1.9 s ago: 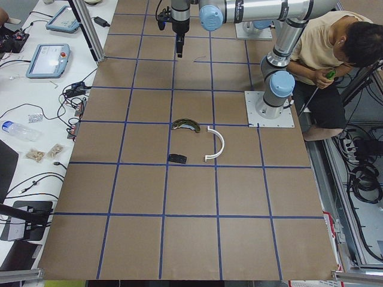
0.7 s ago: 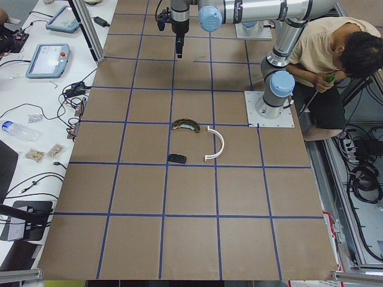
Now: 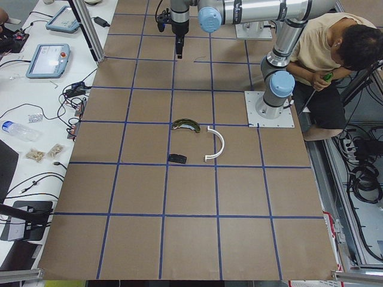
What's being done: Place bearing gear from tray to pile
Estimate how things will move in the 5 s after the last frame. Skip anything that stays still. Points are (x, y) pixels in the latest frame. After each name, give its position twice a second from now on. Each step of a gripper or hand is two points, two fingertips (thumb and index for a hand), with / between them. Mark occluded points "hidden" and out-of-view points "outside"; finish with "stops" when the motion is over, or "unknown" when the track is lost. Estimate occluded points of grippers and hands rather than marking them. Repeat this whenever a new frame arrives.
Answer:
hand on the left: (327, 74)/(330, 83) (329, 72)/(332, 82) (330, 70)/(333, 80) (331, 67)/(334, 77) (331, 66)/(335, 76) (331, 67)/(335, 77) (331, 68)/(335, 78) (331, 70)/(334, 80) stops
robot's right gripper: outside outside outside outside outside outside outside outside (167, 27)/(166, 25) (175, 56)/(174, 54) (178, 65)/(177, 62)

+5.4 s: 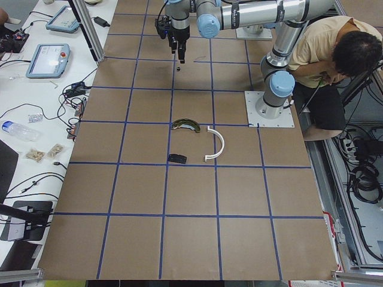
small black bearing gear: (178, 69) (178, 69) (178, 69) (178, 69) (178, 69) (178, 69) (178, 69) (175, 78) (171, 91) (166, 104) (170, 117)
robot's left gripper: (183, 64)/(184, 52) (178, 67)/(179, 55) (176, 65)/(177, 54) (175, 67)/(177, 57) (174, 71)/(177, 62) (176, 73)/(178, 65) (178, 73)/(179, 69) (174, 72)/(175, 69) (164, 77)/(165, 74) (163, 102)/(164, 99) (175, 125)/(175, 121)
robot's right gripper: (172, 51)/(170, 45) (167, 14)/(161, 6) outside outside outside outside outside outside stops

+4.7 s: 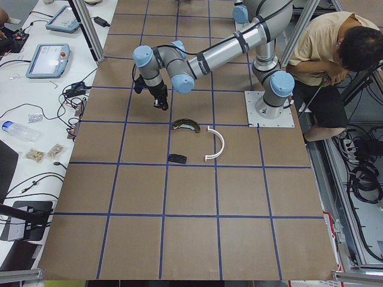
small black bearing gear: (165, 108) (173, 121) (181, 134) (184, 137) stops
small black bearing gear: hidden hidden hidden hidden hidden (175, 10) hidden hidden hidden hidden (178, 68)
robot's left gripper: (166, 112)/(167, 109) (178, 131)/(179, 127) (182, 139)/(183, 135) (185, 138)/(185, 134) (187, 138)/(187, 134) (186, 139)/(187, 133) (183, 140)/(185, 128) (174, 130)/(177, 117) (166, 111)/(170, 97) (165, 88)/(167, 75) (167, 75)/(168, 63)
robot's right gripper: outside outside outside outside outside (177, 5)/(174, 3) (176, 28)/(174, 26) (181, 49)/(179, 47) (182, 64)/(181, 62) (178, 54)/(177, 48) (171, 22)/(172, 13)

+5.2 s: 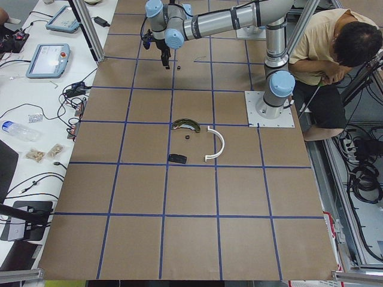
small black bearing gear: (178, 68) (178, 68) (178, 68) (178, 68) (177, 67) (175, 67) (173, 67) (167, 86) (161, 106) (170, 119) (179, 132)
robot's left gripper: (168, 70)/(169, 58) (169, 64)/(171, 54) (172, 68)/(174, 58) (175, 71)/(177, 64) (177, 72)/(178, 66) (178, 70)/(178, 68) (173, 69)/(173, 66) (160, 79)/(161, 76) (162, 110)/(163, 106) (178, 134)/(179, 130) (184, 143)/(185, 139)
robot's right gripper: (172, 12)/(173, 4) (174, 3)/outside outside outside outside outside outside outside stops

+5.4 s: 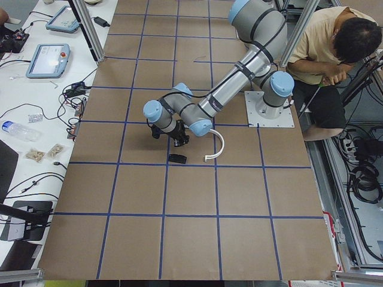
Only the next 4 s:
robot's left gripper: (186, 143)/(187, 139) (187, 141)/(187, 137) (187, 141)/(188, 137) (187, 141)/(188, 137) (184, 144)/(185, 130) (166, 120)/(169, 105) (155, 85)/(160, 72) (158, 58)/(162, 47) (164, 48)/(167, 37)

